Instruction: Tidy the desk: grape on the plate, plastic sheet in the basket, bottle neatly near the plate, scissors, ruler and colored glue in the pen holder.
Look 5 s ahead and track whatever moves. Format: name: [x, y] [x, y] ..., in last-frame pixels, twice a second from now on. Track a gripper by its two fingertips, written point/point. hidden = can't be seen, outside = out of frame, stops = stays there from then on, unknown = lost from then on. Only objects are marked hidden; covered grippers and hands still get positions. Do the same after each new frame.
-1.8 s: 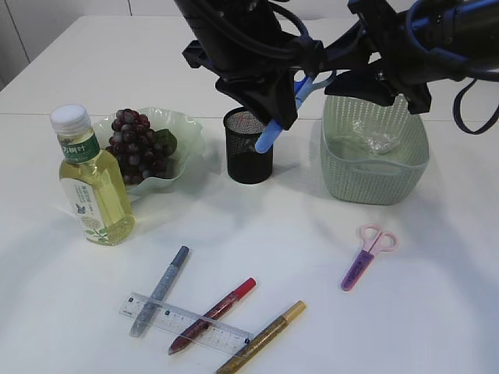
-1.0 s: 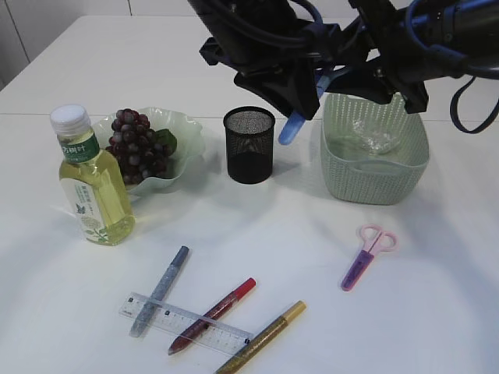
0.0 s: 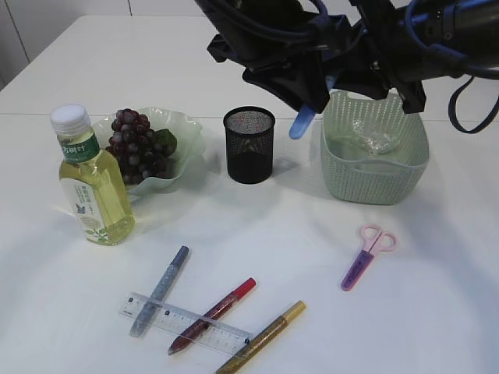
robot's left gripper: [327, 110]/[339, 110] [330, 109]/[342, 110] [330, 109]/[343, 109] [331, 108]/[343, 108] [331, 108]/[344, 108] [330, 107]/[348, 108] [327, 110]/[349, 111] [319, 114]/[341, 115] [297, 93]/[318, 92] [261, 90]/[280, 93] [192, 58]/[210, 68]
robot's right gripper: [306, 65]/[316, 80] [308, 69]/[314, 77] [309, 70]/[313, 75] [309, 70]/[313, 75] [309, 70]/[313, 75] [309, 70]/[313, 75] [309, 70]/[313, 75] [309, 72]/[313, 77] [309, 73]/[313, 78] [307, 77]/[311, 81] [309, 66]/[314, 68]

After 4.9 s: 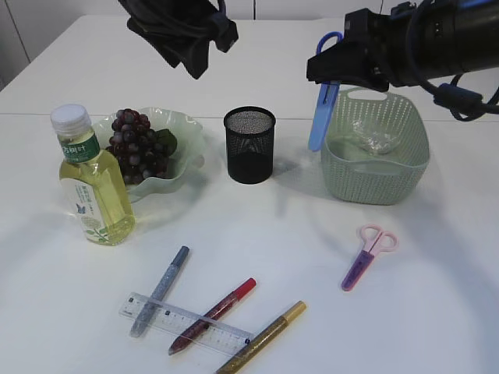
blue scissors: [326, 89] [298, 74] [279, 61] [275, 52] [262, 67] [253, 79] [251, 94] [245, 136] stops
robot's left gripper: [199, 63]/[217, 73] [152, 27]/[172, 38] [150, 22]/[170, 33] [154, 16]/[174, 26] [149, 10]/[169, 21] [148, 9]/[168, 20] [148, 9]/[168, 20] [148, 10]/[168, 20] [148, 10]/[168, 20] [176, 36]/[196, 43] outside
robot's right gripper: [308, 72]/[312, 75] [303, 40]/[308, 40] [262, 49]/[267, 48] [262, 32]/[267, 31] [245, 58]/[250, 57] [241, 68]/[245, 68] [240, 69]/[246, 68] [231, 72]/[241, 70] [231, 77]/[241, 73] [317, 131]/[328, 128] [351, 103]/[365, 100]

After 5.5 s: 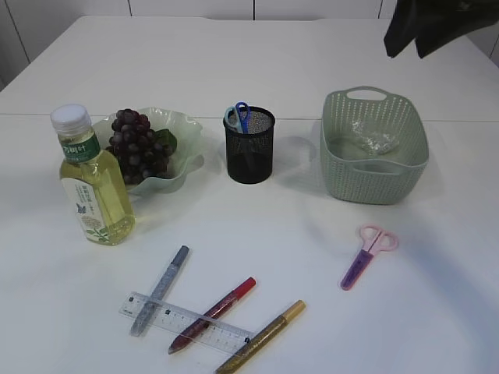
robot's right gripper: [388, 45]/[416, 47] [411, 96]/[446, 101] [447, 92]/[485, 100] [423, 191]/[461, 203] [394, 243]/[425, 255] [381, 246]/[406, 256] [379, 240]/[404, 250] [361, 239]/[385, 251] [355, 253]/[378, 264] [350, 257]/[372, 269] [345, 254]/[366, 265]

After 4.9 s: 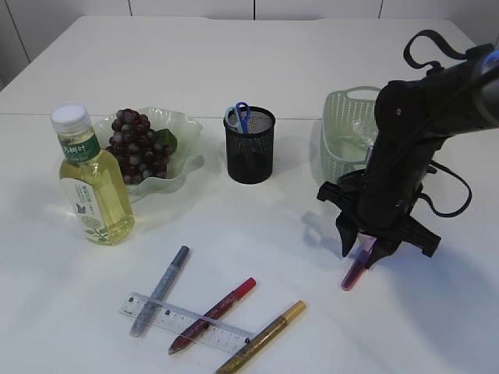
pink scissors with purple sheath: [370, 255] [370, 255] [370, 255] [370, 255] [370, 255] [370, 255] [370, 255] [370, 255] [368, 256] [367, 258] [368, 270]
robot's right gripper: [345, 253]/[366, 265] [346, 255]/[367, 267] [348, 256]/[370, 267] [350, 257]/[372, 268] [350, 257]/[372, 268] [350, 257]/[372, 267] [348, 267]/[369, 278] [347, 267]/[369, 278] [351, 269]/[365, 276] [352, 271]/[366, 277] [359, 283]/[374, 286]

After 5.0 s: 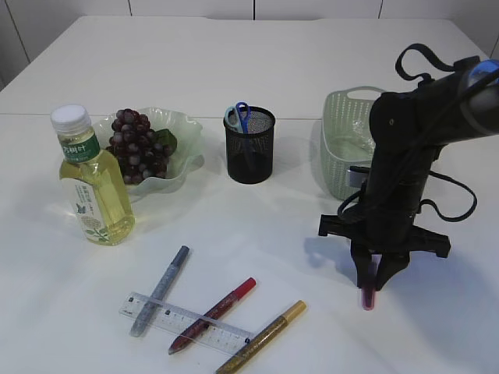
pink scissors with purple sheath: [368, 270] [365, 277] [360, 271] [355, 265] [345, 232] [324, 192] [291, 156] [274, 102] [264, 72] [253, 59] [246, 77]
robot's right gripper: [359, 283]/[374, 286] [362, 291]/[376, 290] [363, 292]/[376, 289] [353, 283]/[366, 280] [345, 255]/[358, 251] [327, 214]/[339, 210] [290, 179]/[302, 174] [271, 126]/[282, 122] [260, 78]/[272, 75] [248, 80]/[260, 77] [241, 96]/[252, 92]

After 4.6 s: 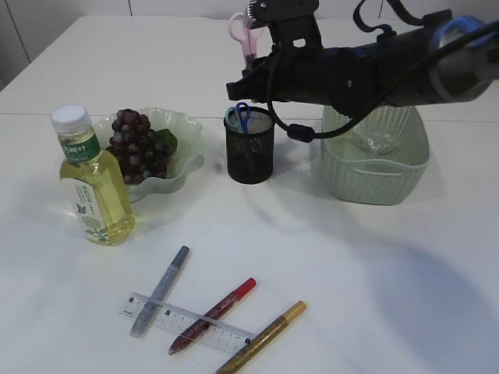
pink scissors with purple sheath: [249, 58] [245, 82] [243, 79] [244, 88] [246, 93] [247, 97] [251, 133] [252, 141] [251, 141] [251, 141] hidden
robot's right gripper: [245, 79]/[257, 75] [240, 99]/[251, 95] [239, 95]/[249, 90] [240, 101]/[250, 96] [242, 108]/[252, 104] [243, 111]/[254, 106] [242, 113]/[256, 108] [242, 117]/[257, 110] [261, 110]/[278, 103] [277, 145]/[294, 138] [192, 192]/[227, 169]

